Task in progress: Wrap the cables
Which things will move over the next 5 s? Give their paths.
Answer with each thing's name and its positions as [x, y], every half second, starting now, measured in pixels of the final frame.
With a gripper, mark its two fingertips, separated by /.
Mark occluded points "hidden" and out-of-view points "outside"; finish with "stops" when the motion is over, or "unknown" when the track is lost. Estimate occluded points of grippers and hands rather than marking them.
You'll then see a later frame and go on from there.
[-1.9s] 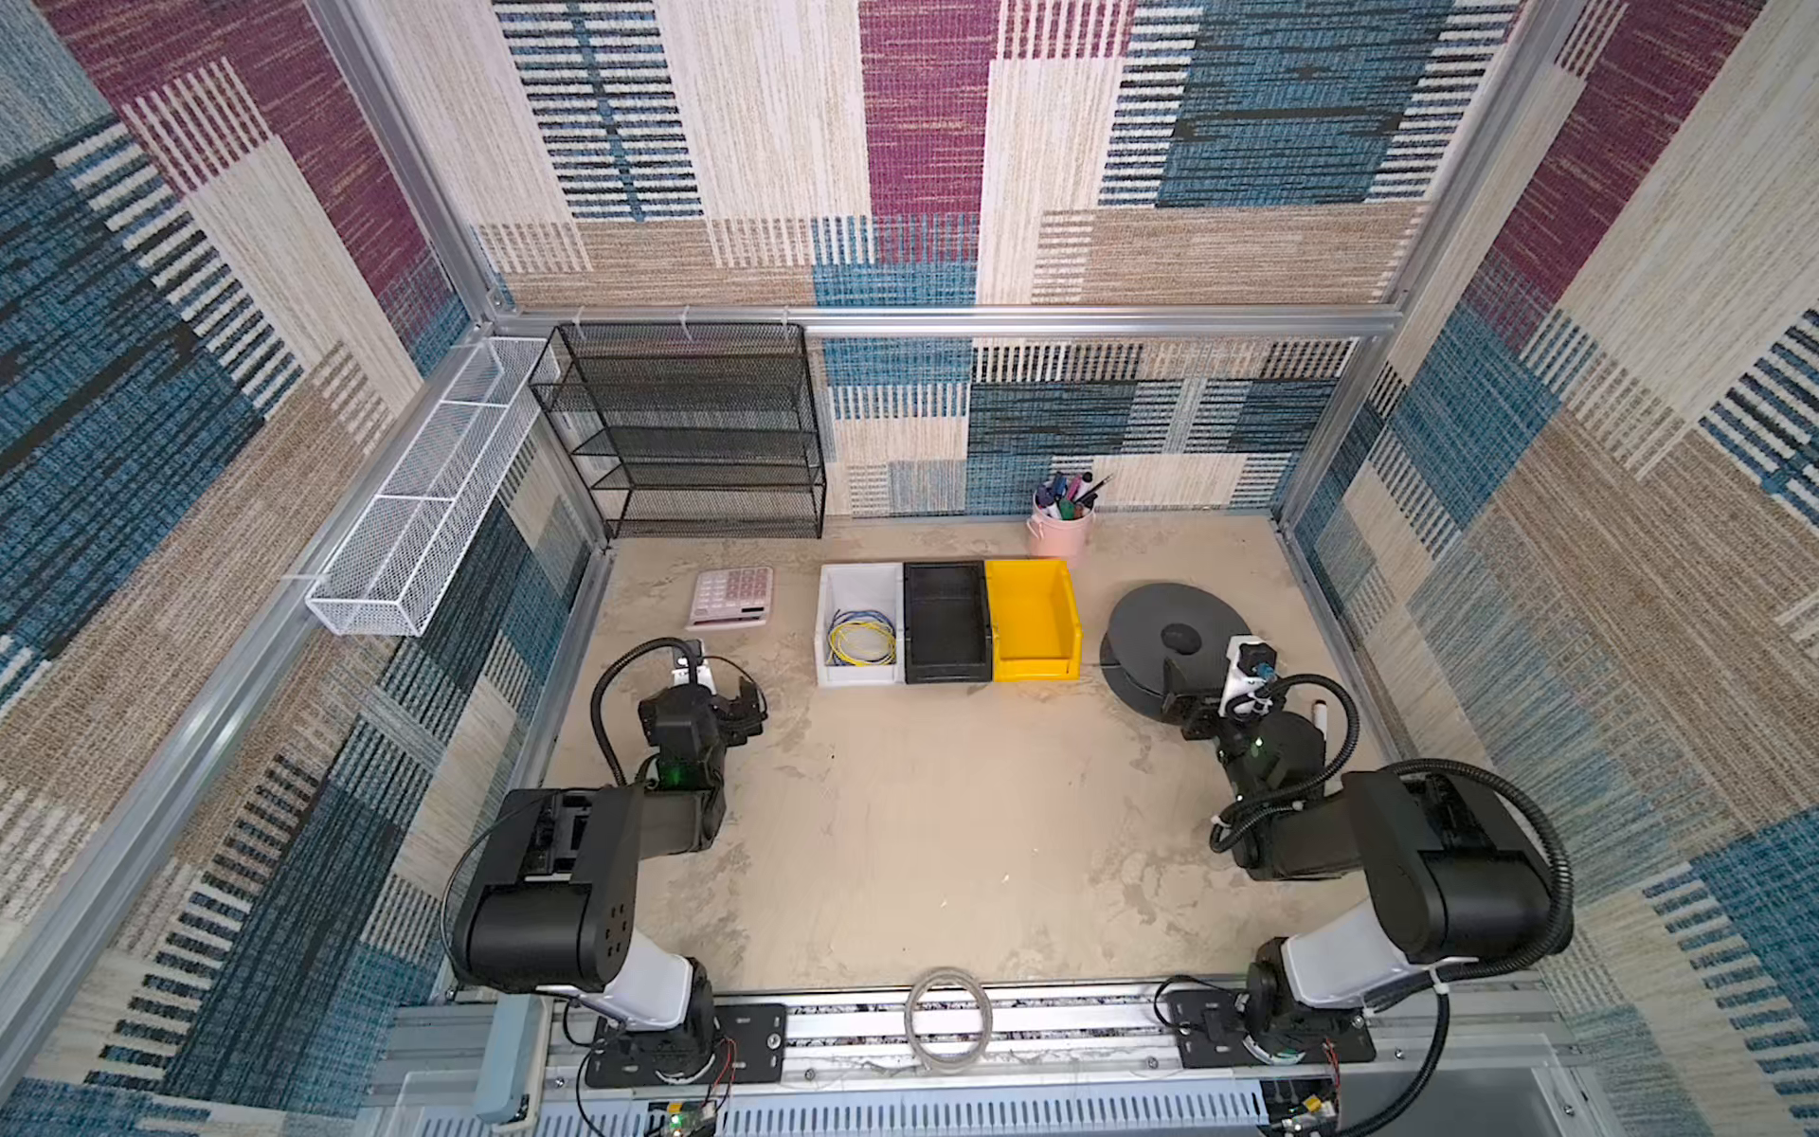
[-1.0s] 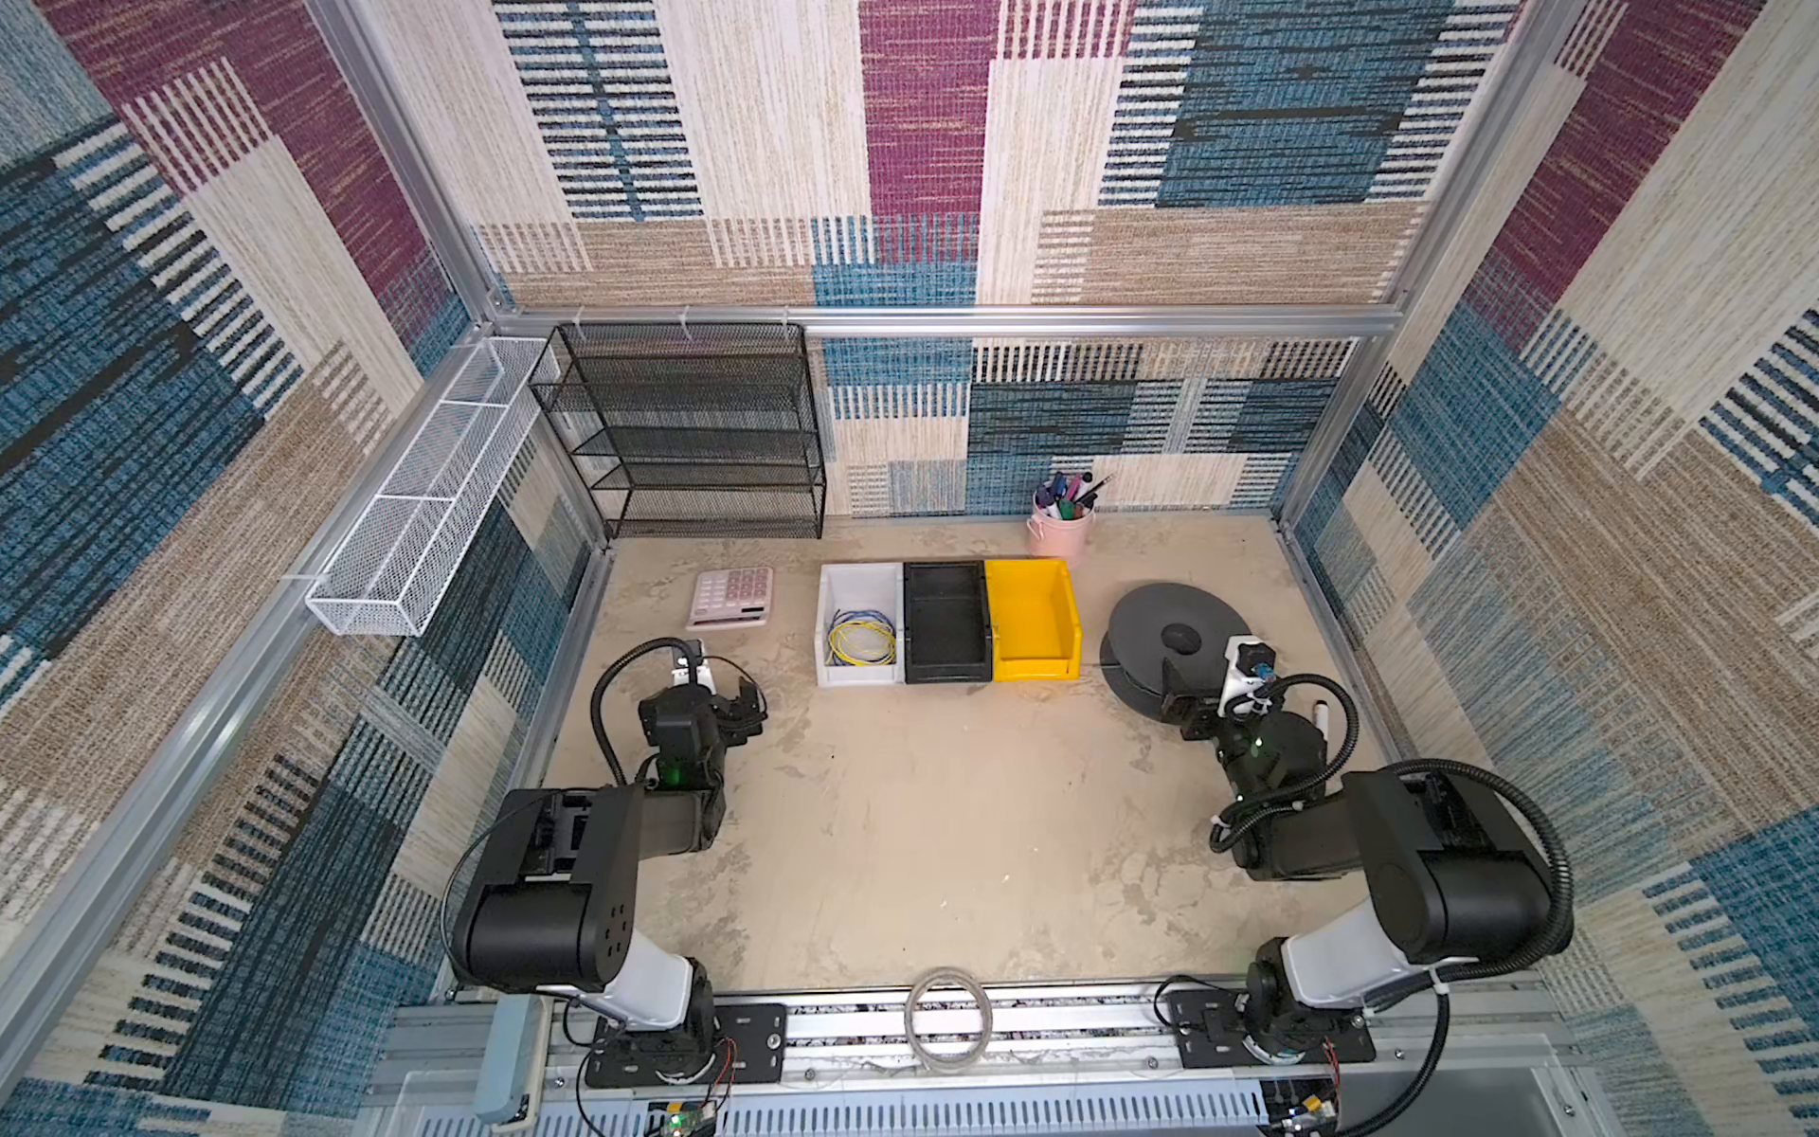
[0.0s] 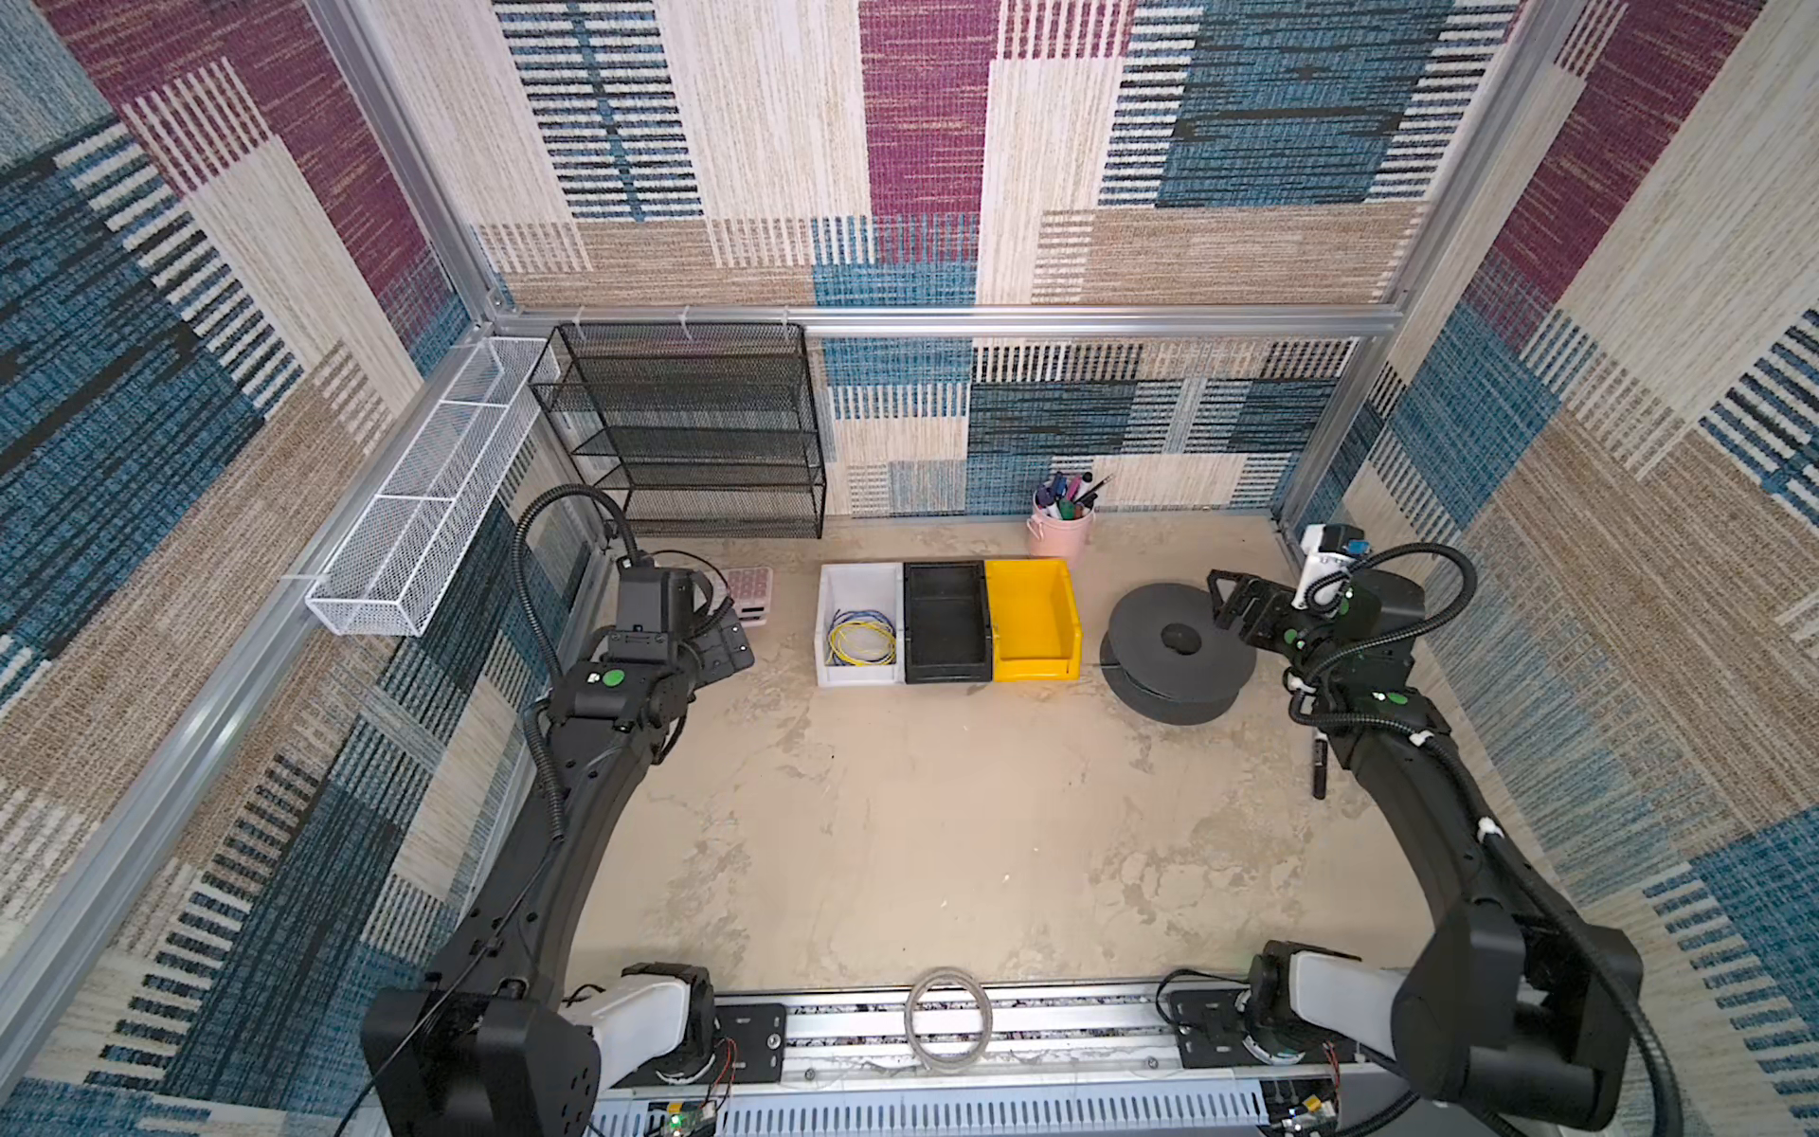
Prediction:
dark grey spool: [1177, 651] [1177, 651] [1177, 651] [1177, 651] [1177, 648] [1197, 628] [1073, 688] [949, 748] [925, 771] [924, 785] [926, 788]
robot's left gripper: [653, 663]/[729, 632] [691, 673]/[767, 647] [711, 667]/[785, 640] [722, 660]/[792, 634] [726, 659]/[797, 633] [725, 657]/[795, 631] [726, 656]/[795, 630] [712, 662]/[781, 636] [727, 687]/[787, 665] [734, 695]/[794, 673] [736, 706]/[801, 683]
robot's right gripper: [1214, 574]/[1273, 592] [1288, 618]/[1317, 655] [1228, 655]/[1247, 685] [1211, 653]/[1219, 671] [1210, 654]/[1210, 654] [1232, 625]/[1232, 627] [1170, 574]/[1170, 575] [980, 722]/[981, 723] [954, 750]/[955, 752] [959, 761]/[963, 766] [973, 733]/[998, 736]

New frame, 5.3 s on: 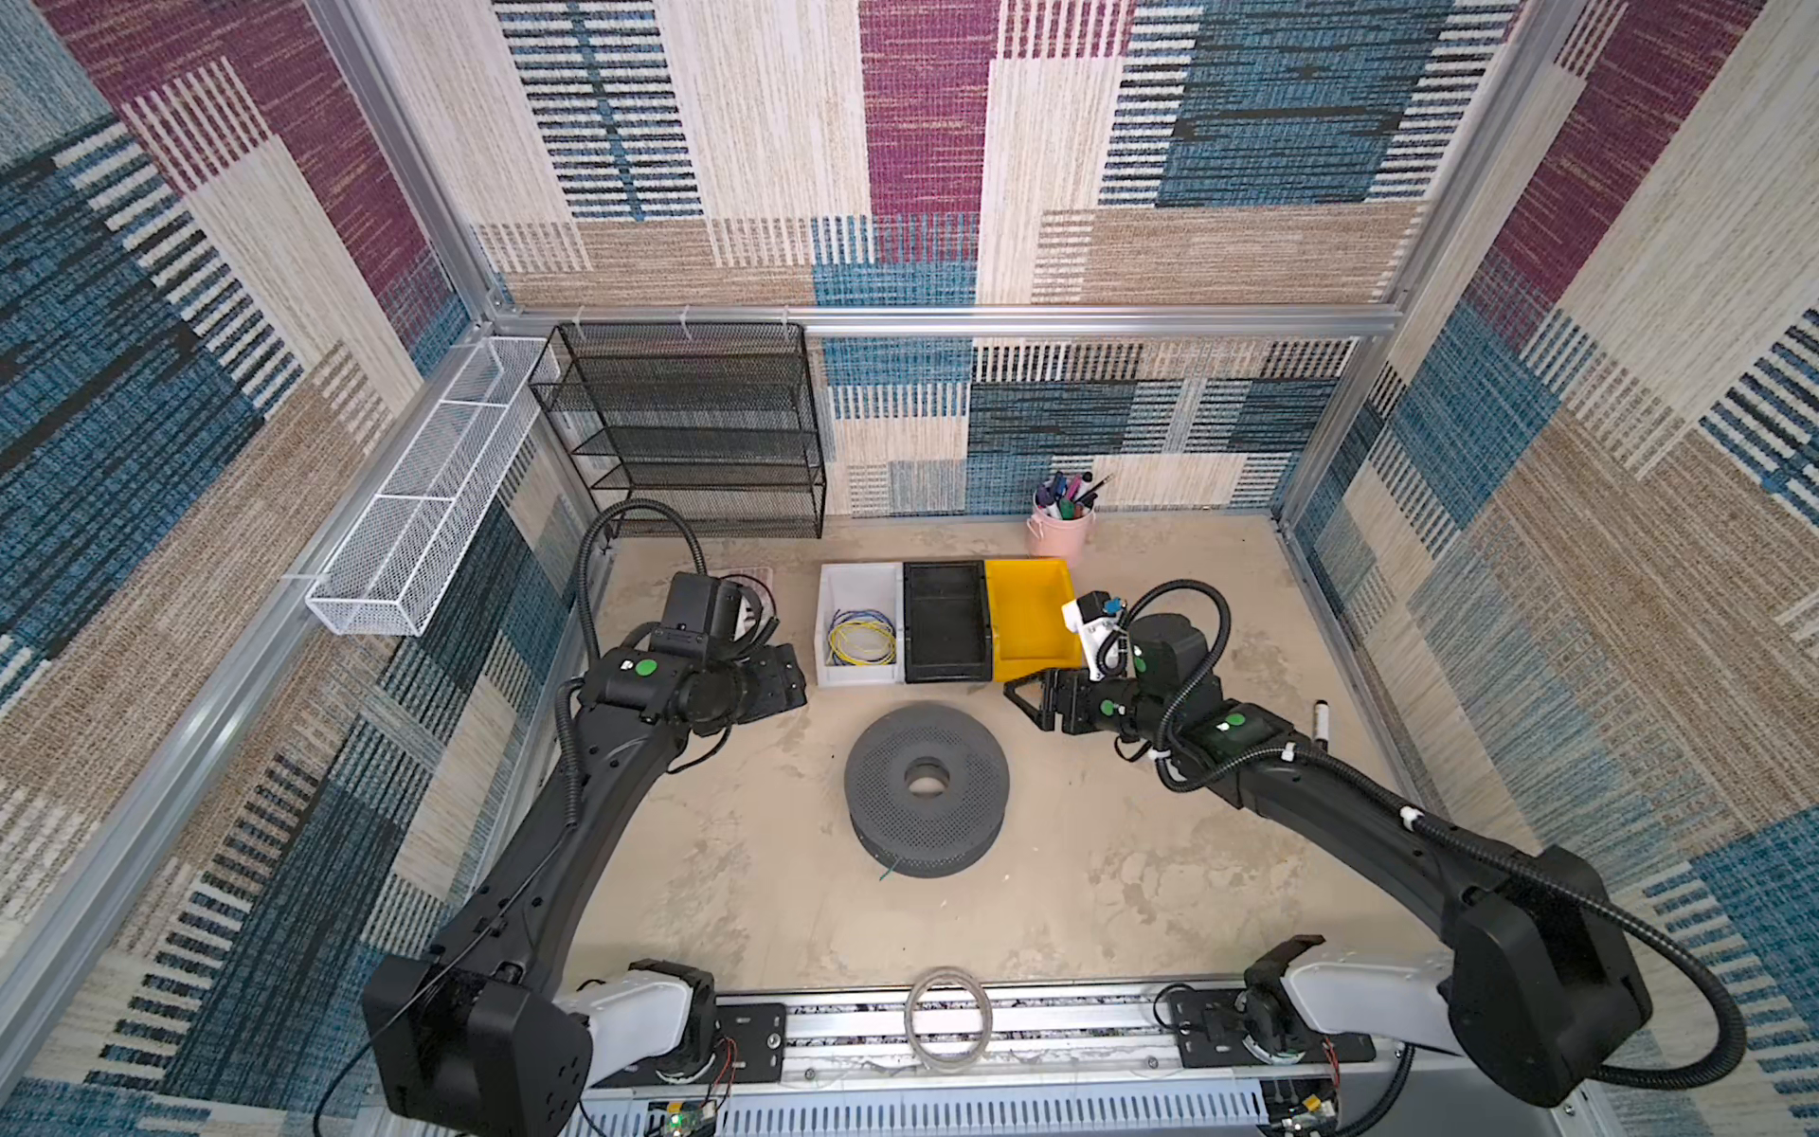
yellow cable: [861, 640] [861, 640] [861, 640] [861, 640] [861, 640] [866, 632] [896, 589] [942, 601] [985, 615] [1010, 615] [1015, 620]
robot's left gripper: [746, 701]/[805, 682] [811, 639]/[851, 627] [851, 643]/[882, 635] [843, 643]/[873, 636] [855, 636]/[856, 635] [851, 611]/[852, 610] [861, 572]/[862, 571] [931, 598]/[932, 598] [941, 605]/[941, 605] [968, 602]/[968, 602] [977, 611]/[976, 610]
robot's right gripper: [1006, 689]/[1042, 686] [983, 622]/[1015, 619] [982, 637]/[1012, 629] [992, 648]/[1018, 642] [995, 648]/[1020, 642] [999, 646]/[1024, 640] [1016, 601]/[1045, 591] [1040, 599]/[1060, 578] [1028, 633]/[1026, 606] [1020, 639]/[1011, 602] [1014, 613]/[1006, 581]

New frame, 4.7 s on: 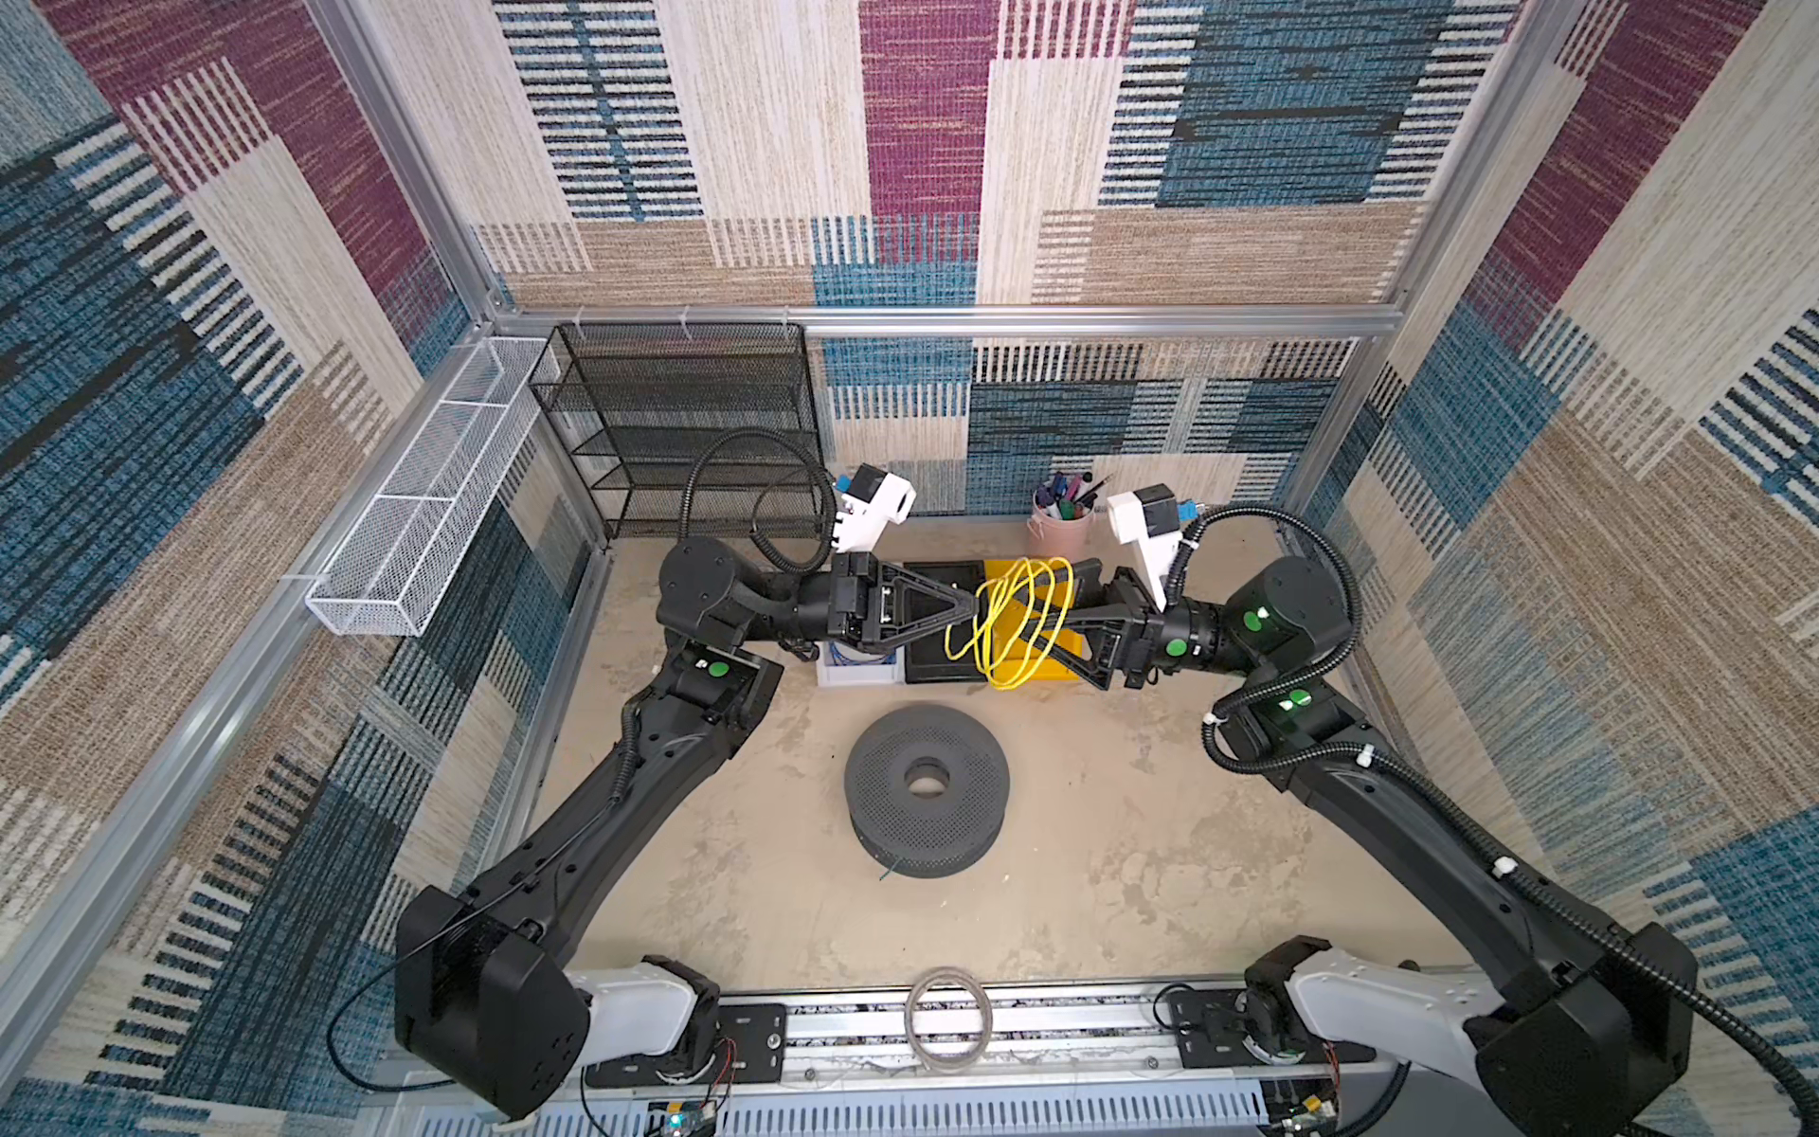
robot's right gripper: [1022, 624]/[1012, 588] [1010, 606]/[1005, 588] [1006, 598]/[1006, 597] [1021, 615]/[1019, 585] [1004, 606]/[1001, 581] [1007, 611]/[1008, 588] [1025, 623]/[1033, 589] [1035, 604]/[1057, 571] [1017, 597]/[1020, 551] [986, 591]/[986, 554] [978, 572]/[979, 557]

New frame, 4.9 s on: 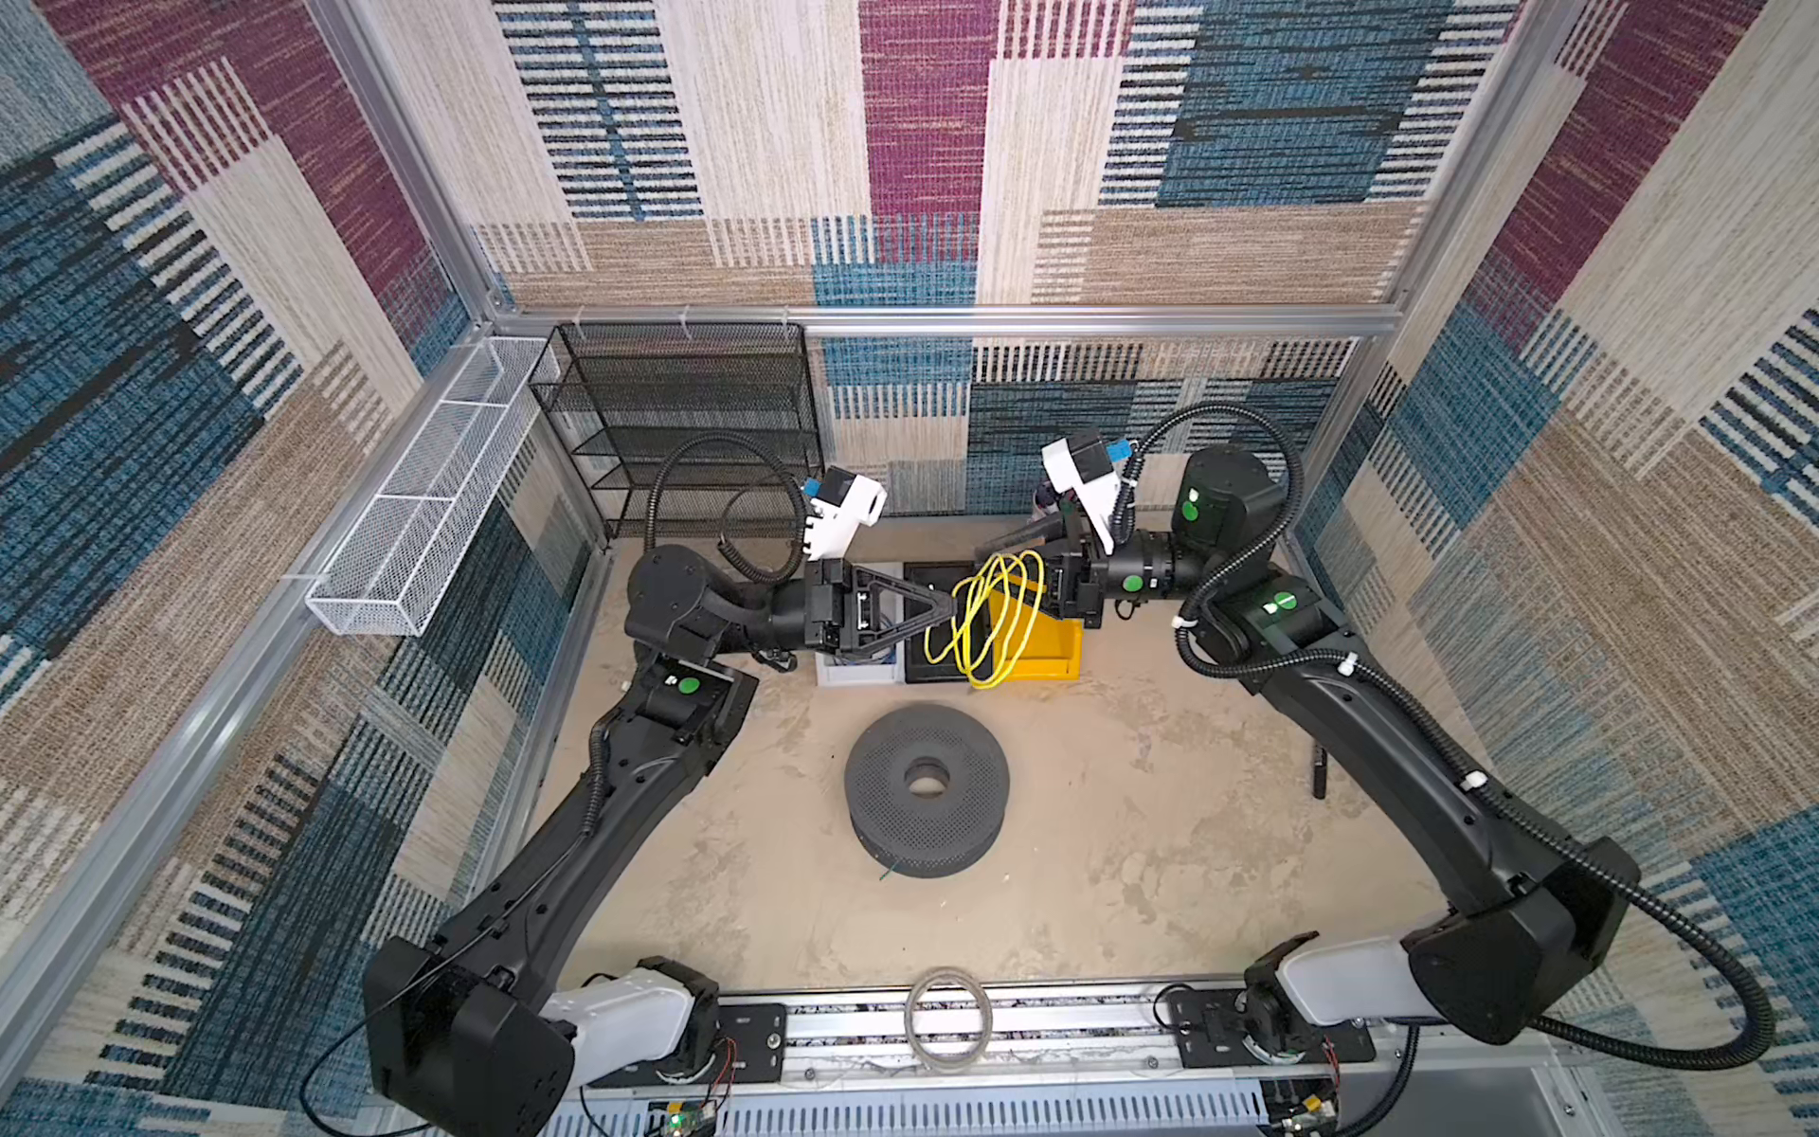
yellow cable: [989, 617] [986, 611] [983, 611] [982, 608] [980, 604] [978, 600] [972, 596] [970, 593] [994, 586] [1018, 578] [1000, 662]
robot's left gripper: [950, 606]/[950, 606] [945, 602]/[945, 601] [943, 600]/[943, 600] [944, 599]/[944, 599] [941, 596]/[941, 596] [940, 593]/[940, 593] [940, 594]/[940, 594] [887, 557]/[886, 556] [757, 512]/[758, 511] [601, 495]/[602, 494] [734, 512]/[734, 511]
robot's right gripper: [976, 571]/[977, 555] [1011, 606]/[1021, 559] [992, 602]/[990, 550] [975, 577]/[976, 554] [984, 567]/[984, 567] [984, 603]/[987, 547] [962, 573]/[961, 553] [1030, 561]/[1031, 559] [1181, 591]/[1182, 591] [1245, 651]/[1246, 652] [1190, 655]/[1214, 665]

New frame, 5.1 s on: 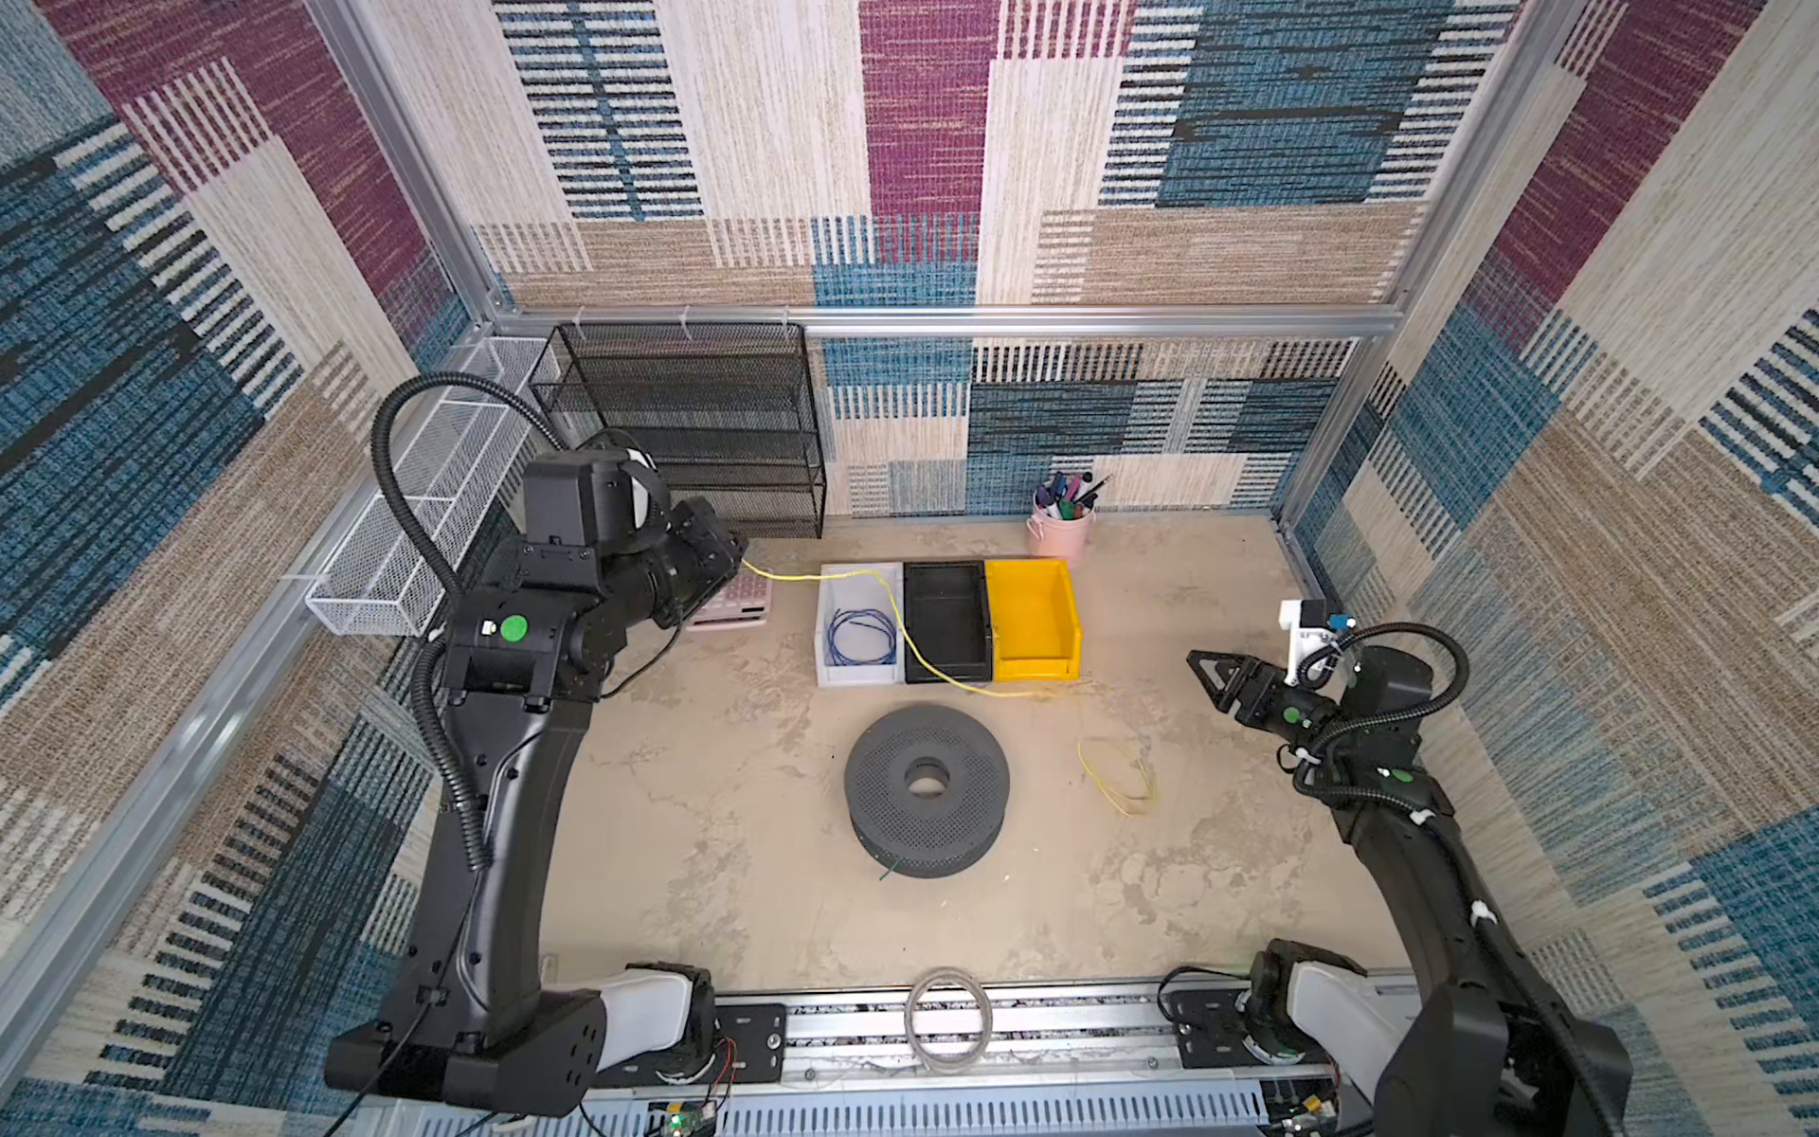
yellow cable: [992, 691] [986, 708] [983, 691] [986, 691] [990, 690] [1008, 683] [1025, 675] [1030, 675] [1027, 684] [1029, 667] [1003, 651]
robot's left gripper: [745, 540]/[746, 540] [767, 578]/[767, 578] [791, 518]/[792, 517] [797, 532]/[798, 532] [797, 528]/[798, 528] [713, 543]/[714, 542] [718, 503]/[719, 503] [704, 506]/[705, 506] [700, 503]/[702, 503] [647, 485]/[690, 470] [788, 623]/[820, 615]
robot's right gripper: [1191, 655]/[1216, 664] [1118, 626]/[1134, 609] [971, 639]/[987, 609] [966, 700]/[976, 667] [971, 711]/[971, 709] [1003, 675]/[1004, 674] [1010, 656]/[1011, 655] [995, 671]/[996, 670] [983, 685]/[983, 684] [989, 661]/[990, 660] [961, 638]/[962, 638]

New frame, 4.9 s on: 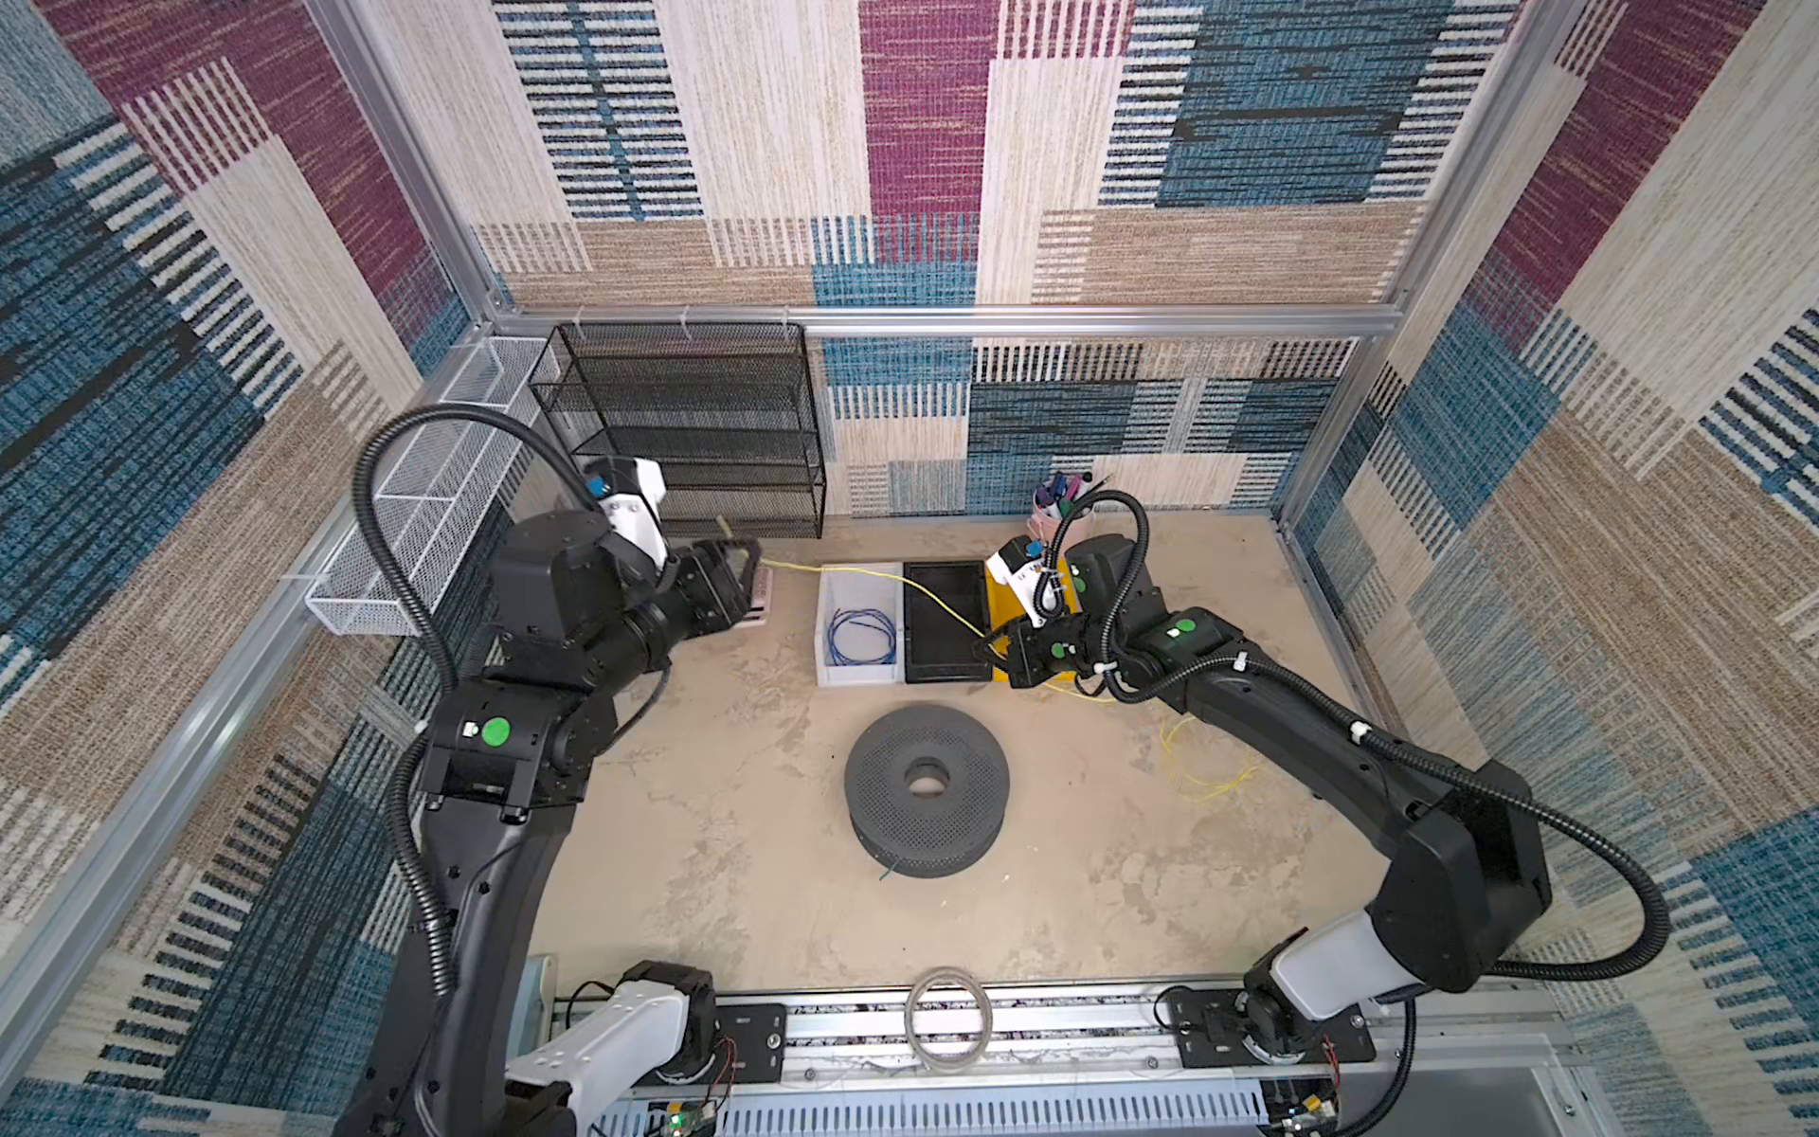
yellow cable: [1020, 654] [957, 642] [909, 633] [893, 629] [881, 623] [886, 627] [912, 626] [902, 623] [894, 623] [883, 616] [849, 566]
robot's left gripper: [723, 557]/[761, 546] [874, 655]/[903, 648] [874, 619]/[897, 613] [889, 604]/[889, 604] [881, 580]/[882, 580] [880, 580]/[881, 579] [847, 572]/[877, 551] [875, 623]/[914, 602] [901, 619]/[915, 610] [904, 616]/[906, 615] [877, 574]/[877, 573]
robot's right gripper: [975, 650]/[975, 649] [903, 633]/[903, 633] [881, 640]/[881, 640] [872, 651]/[873, 650] [897, 678]/[908, 663] [931, 685]/[931, 684] [941, 677]/[942, 676] [916, 663]/[917, 663] [909, 665]/[910, 664] [904, 664]/[906, 662] [1013, 624]/[1036, 605]

